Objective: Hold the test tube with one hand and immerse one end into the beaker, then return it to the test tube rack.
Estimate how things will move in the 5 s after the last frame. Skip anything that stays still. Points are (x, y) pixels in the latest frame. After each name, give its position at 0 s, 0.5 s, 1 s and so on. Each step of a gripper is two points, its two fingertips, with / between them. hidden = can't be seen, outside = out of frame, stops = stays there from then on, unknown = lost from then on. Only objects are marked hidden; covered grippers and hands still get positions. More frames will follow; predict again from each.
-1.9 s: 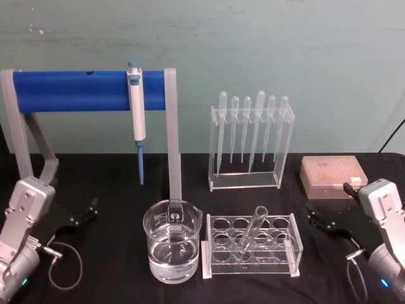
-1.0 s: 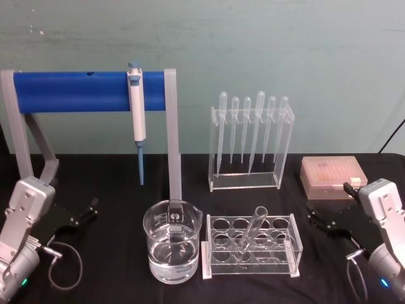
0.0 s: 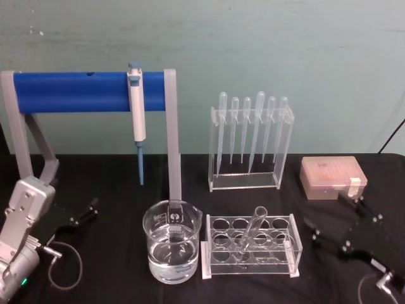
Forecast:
clear glass test tube: (251, 233) (251, 233) (251, 233) (251, 233) (251, 233) (251, 233) (251, 233) (252, 232) (252, 233) (253, 230) (255, 220)
robot's right gripper: (306, 226)/(339, 199) (273, 250)/(296, 217) (257, 248)/(275, 213) (243, 246)/(260, 210) (240, 246)/(256, 209) (239, 245)/(255, 209) (241, 239)/(252, 213) (246, 231)/(250, 222) (246, 232)/(250, 222) (248, 229)/(252, 219) (249, 218)/(253, 209)

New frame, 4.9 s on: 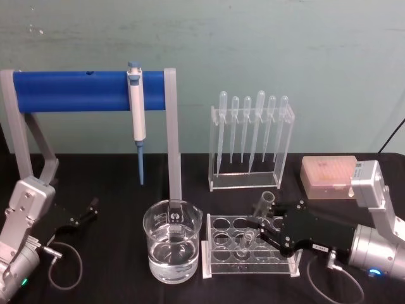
clear glass test tube: (255, 222) (254, 210) (254, 193) (252, 177) (246, 163) (238, 152) (220, 149) (189, 154) (179, 166) (174, 181) (173, 193)
robot's right gripper: (249, 220)/(254, 211) (248, 208)/(252, 198) (248, 192)/(252, 182) (246, 173)/(250, 164) (239, 158)/(243, 149) (233, 147)/(237, 138) (215, 139)/(219, 130) (180, 147)/(184, 137) (162, 163)/(165, 152) (165, 179)/(167, 169) (163, 195)/(166, 185)

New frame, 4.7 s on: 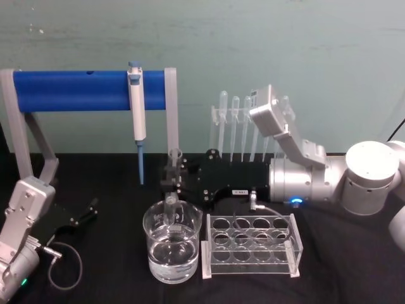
clear glass test tube: (172, 187) (173, 197) (174, 208) (174, 215) stops
robot's right gripper: (164, 185)/(167, 175) (164, 202)/(167, 191) (167, 210)/(169, 199) (166, 214)/(169, 203) stops

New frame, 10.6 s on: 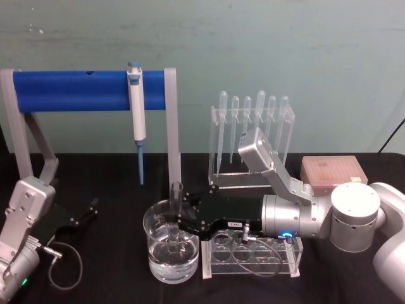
clear glass test tube: (175, 217) (175, 217) (174, 217) (170, 214) (169, 204) (171, 191) (175, 180) (173, 174) (177, 174) (188, 177) (204, 182)
robot's right gripper: (167, 215)/(171, 206) (167, 215)/(171, 206) (167, 215)/(171, 206) (162, 212)/(165, 202) (161, 200)/(164, 191) (164, 187)/(168, 177) (167, 174)/(171, 164) (165, 171)/(168, 161) (162, 169)/(166, 159) (173, 169)/(177, 159) (204, 189)/(208, 179)

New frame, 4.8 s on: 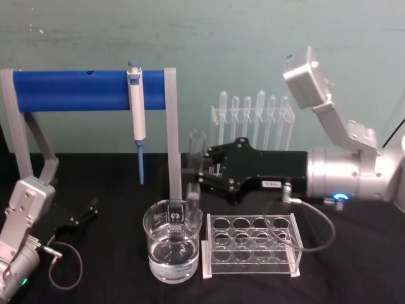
clear glass test tube: (194, 179) (220, 188) (245, 197) (259, 201) (257, 197) (253, 198) (251, 204) (252, 211) (249, 219) (249, 225) (250, 226)
robot's right gripper: (189, 177)/(193, 166) (226, 199)/(231, 188) (247, 203)/(253, 193) (256, 195)/(261, 186) (250, 193)/(255, 183) (245, 195)/(250, 186) (244, 201)/(249, 192) (245, 208)/(249, 199) (243, 216)/(247, 207) (242, 222)/(247, 213) (244, 223)/(249, 214)

